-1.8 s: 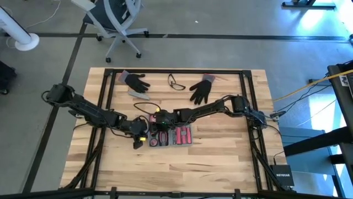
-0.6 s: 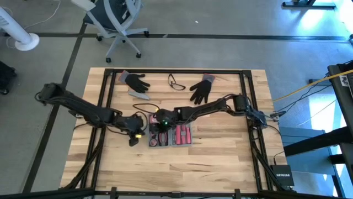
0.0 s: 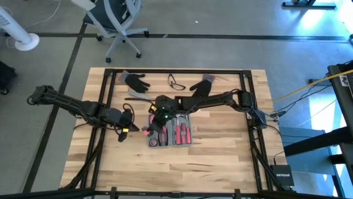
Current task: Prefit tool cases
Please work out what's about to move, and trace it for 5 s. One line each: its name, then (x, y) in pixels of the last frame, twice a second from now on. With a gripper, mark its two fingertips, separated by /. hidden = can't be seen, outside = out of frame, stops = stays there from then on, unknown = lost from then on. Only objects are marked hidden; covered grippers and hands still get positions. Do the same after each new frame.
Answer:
hex key set in pink holder: (147, 132) (148, 118) (157, 99) (142, 86) (139, 92) (136, 97) (135, 97) (135, 97) (134, 98) stops
robot's left gripper: (139, 130)/(139, 130) (140, 122)/(140, 123) (136, 94)/(136, 94) (129, 84)/(127, 82) (135, 93)/(134, 91) (134, 97)/(132, 95) (136, 99)/(134, 97) (135, 102)/(133, 100) (137, 97)/(135, 95) (136, 99)/(135, 97) (136, 99)/(135, 98)
robot's right gripper: (148, 130)/(148, 130) (150, 119)/(150, 119) (154, 93)/(154, 93) (146, 87)/(146, 87) (144, 92)/(144, 92) (139, 98)/(139, 98) stops

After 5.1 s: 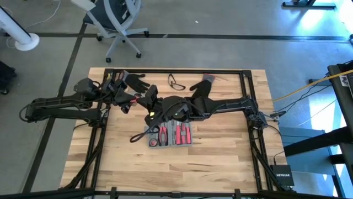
hex key set in pink holder: (134, 100) (134, 101) (137, 108) (140, 116) (143, 124) (139, 132) (137, 137) (141, 136) (145, 134) (148, 133) (151, 132)
robot's left gripper: (136, 99)/(136, 99) (137, 100)/(137, 99) (140, 98)/(139, 98) (144, 110)/(144, 110) (144, 124)/(144, 124) (135, 134)/(136, 134) (132, 139)/(133, 139) (133, 139)/(134, 139) (135, 137)/(136, 137) (149, 134)/(149, 134) (152, 133)/(152, 133)
robot's right gripper: (138, 99)/(138, 99) (139, 99)/(138, 96) (146, 101)/(144, 95) (155, 96)/(158, 88) (160, 126)/(162, 119) (152, 140)/(153, 134) (143, 137)/(143, 137) (142, 127)/(142, 127) (164, 111)/(164, 111) (179, 114)/(179, 114) (177, 117)/(177, 117)

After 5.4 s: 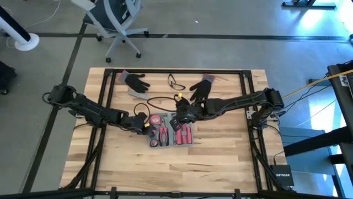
gray tool case with pink tools: (171, 130) (169, 130) (166, 131) (164, 131) (164, 131) (164, 131) (167, 131) (174, 131) (179, 131) (184, 131) (186, 131)
hex key set in pink holder: (153, 132) (152, 133) (149, 133) (147, 132) (147, 132) (147, 132) (150, 132) (157, 134) (162, 134) (167, 135) (169, 137)
robot's left gripper: (153, 133)/(153, 133) (151, 135)/(153, 135) (147, 133)/(149, 133) (141, 132)/(143, 132) (137, 126)/(139, 127) (130, 132)/(130, 132) (142, 132)/(142, 132) (152, 134)/(152, 134) (157, 131)/(157, 131) (160, 135)/(160, 135) (149, 132)/(149, 132)
robot's right gripper: (176, 117)/(176, 117) (176, 117)/(176, 117) (176, 116)/(176, 116) (178, 116)/(178, 116) (164, 123)/(164, 123) (148, 130)/(148, 130) (153, 129)/(153, 129) (161, 129)/(161, 129) (167, 127)/(167, 127) (176, 128)/(176, 128) (168, 134)/(168, 134)

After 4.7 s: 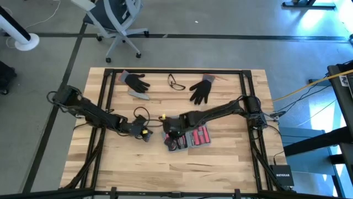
gray tool case with pink tools: (186, 131) (186, 132) (186, 132) (187, 130) (189, 127) stops
hex key set in pink holder: (169, 137) (169, 138) (168, 138) (170, 133) (172, 129) (174, 126) stops
robot's left gripper: (153, 134)/(153, 134) (149, 131)/(149, 131) (149, 131)/(149, 131) (149, 130)/(149, 130) (149, 130)/(149, 130) (149, 129)/(149, 129) (150, 128)/(150, 128) (151, 122)/(151, 122) stops
robot's right gripper: (171, 136)/(171, 136) (169, 133)/(169, 133) (168, 135)/(168, 135) (170, 125)/(170, 125) (172, 129)/(172, 129) (173, 121)/(173, 121) (180, 123)/(180, 123) (175, 117)/(175, 117) (176, 123)/(176, 123) (174, 124)/(174, 124) (172, 120)/(172, 120)

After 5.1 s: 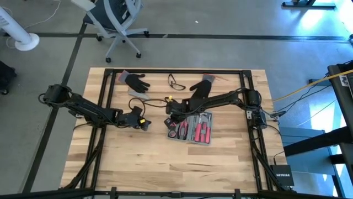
gray tool case with pink tools: (190, 125) (191, 125) (192, 125) (192, 125) (192, 125) (192, 125) (185, 131) (176, 132) (172, 133) (165, 134) (166, 134)
hex key set in pink holder: (173, 125) (174, 125) (176, 125) (176, 125) (176, 125) (176, 126) (168, 134) (159, 135) (155, 135) (148, 137) (149, 136)
robot's left gripper: (151, 123)/(151, 123) (151, 123)/(151, 123) (154, 122)/(154, 122) (157, 120)/(157, 120) (165, 122)/(165, 122) (172, 122)/(172, 122) (168, 130)/(168, 130) (151, 124)/(151, 124) (145, 127)/(145, 127) stops
robot's right gripper: (173, 121)/(173, 121) (175, 124)/(175, 124) (181, 111)/(181, 111) (214, 134)/(214, 134) (224, 127)/(224, 127) (215, 125)/(215, 125) (205, 127)/(205, 127) (200, 128)/(200, 128) (191, 131)/(191, 131) (187, 132)/(187, 132) (188, 133)/(188, 133)

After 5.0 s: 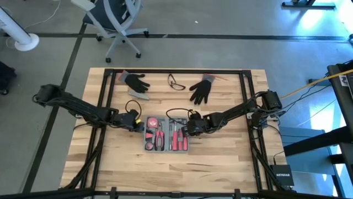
gray tool case with pink tools: (166, 134) (167, 132) (167, 131) (168, 130) (169, 131) (170, 131) (169, 129) (169, 129) (167, 127) (165, 124) (164, 122)
robot's left gripper: (147, 129)/(147, 129) (149, 124)/(149, 124) (152, 121)/(152, 121) (163, 122)/(163, 122) (167, 125)/(167, 125) (168, 127)/(168, 127) (167, 120)/(167, 120) (147, 128)/(147, 128) (151, 128)/(151, 128) (152, 130)/(152, 130) (132, 128)/(132, 128)
robot's right gripper: (188, 133)/(188, 133) (187, 133)/(187, 133) (184, 132)/(184, 132) (181, 131)/(181, 131) (195, 125)/(195, 125) (195, 123)/(195, 123) (197, 133)/(197, 133) (182, 138)/(182, 138) (170, 132)/(170, 132) (157, 129)/(157, 129) (156, 126)/(156, 126)

